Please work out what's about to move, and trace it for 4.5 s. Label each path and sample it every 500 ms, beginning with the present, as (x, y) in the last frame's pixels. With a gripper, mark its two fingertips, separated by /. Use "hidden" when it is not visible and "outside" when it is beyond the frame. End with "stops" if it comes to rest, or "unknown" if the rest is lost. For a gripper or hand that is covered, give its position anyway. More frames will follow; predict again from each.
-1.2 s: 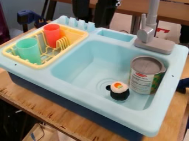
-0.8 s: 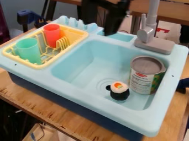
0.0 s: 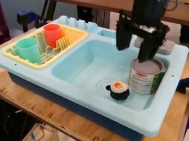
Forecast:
toy food can with grey lid: (146, 75) (146, 75) (146, 75) (146, 76) (145, 76) (143, 76) (134, 71) (125, 66) (109, 62) (97, 60)
black robot gripper: (123, 49)/(144, 61) (133, 59)/(154, 72) (139, 64)/(159, 78) (140, 65)/(159, 79) (138, 66)/(156, 80) (134, 66)/(151, 80) (122, 63)/(139, 77) (111, 60)/(129, 73) (98, 53)/(117, 65) (92, 48)/(111, 59)

